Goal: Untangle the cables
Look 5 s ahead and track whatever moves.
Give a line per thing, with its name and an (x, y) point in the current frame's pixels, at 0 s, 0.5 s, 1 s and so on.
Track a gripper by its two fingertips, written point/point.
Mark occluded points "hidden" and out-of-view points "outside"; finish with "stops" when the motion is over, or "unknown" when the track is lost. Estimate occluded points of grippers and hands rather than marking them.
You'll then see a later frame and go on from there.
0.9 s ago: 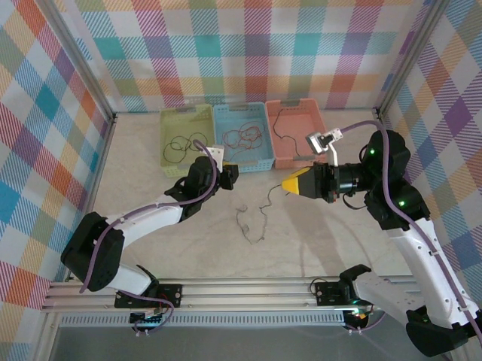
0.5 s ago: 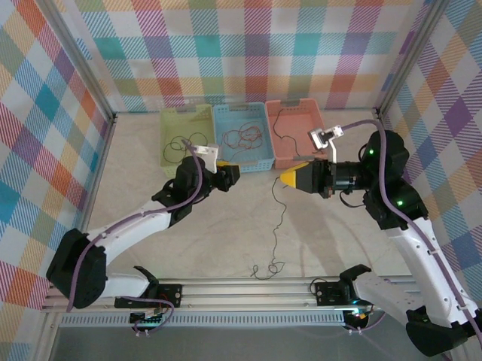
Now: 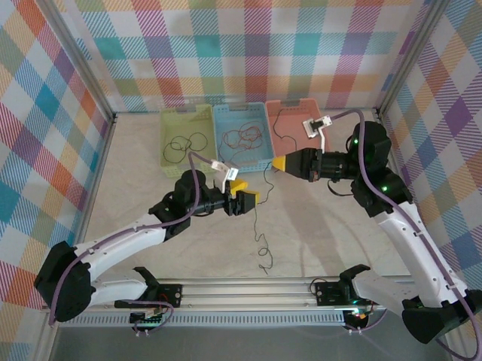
thin black cable: (262, 218) (268, 214) (266, 207) (263, 201) (257, 196) (243, 194) (239, 185) (241, 181) (240, 177) (238, 169) (222, 157)
robot's left gripper: (247, 184)/(259, 194) (255, 192)/(265, 202) (249, 202)/(260, 212) (257, 189)/(269, 199) (258, 193)/(258, 193) (245, 186)/(245, 186) (237, 167)/(237, 167) (242, 161)/(242, 161) (239, 147)/(239, 147) (237, 144)/(238, 144) (214, 125)/(215, 125)
robot's right gripper: (273, 162)/(273, 162) (274, 153)/(274, 153) (272, 142)/(272, 142) (270, 140)/(270, 140) (269, 140)/(269, 140) (270, 135)/(277, 139) (273, 168)/(280, 166) (250, 202)/(254, 190) (240, 219)/(242, 208) (240, 209)/(240, 208) (243, 206)/(243, 206)

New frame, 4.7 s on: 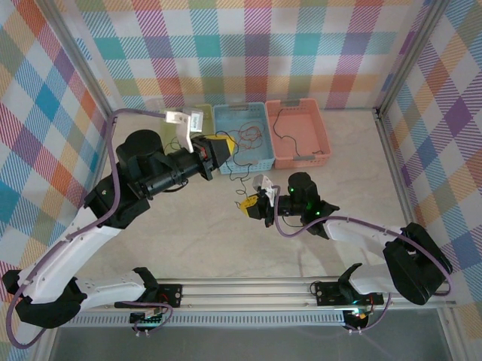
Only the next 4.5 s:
thin black cable: (237, 166) (212, 151) (195, 130) (187, 120) (186, 124) (192, 133) (197, 141) stops
robot's left gripper: (233, 140)/(234, 140) (203, 117)/(203, 118) (183, 86)/(184, 86) (172, 72)/(172, 72) (180, 123)/(195, 117) (144, 156)/(168, 141) (137, 179)/(165, 171) (147, 180)/(173, 177) (155, 181)/(180, 180) (154, 180)/(179, 179)
robot's right gripper: (240, 207)/(241, 207) (243, 207)/(246, 202) (246, 209)/(254, 198) (246, 209)/(254, 198) (245, 210)/(252, 198) (251, 199)/(261, 188) (317, 169)/(344, 169) (328, 176)/(352, 179) (322, 171)/(346, 173) (321, 171)/(347, 172)

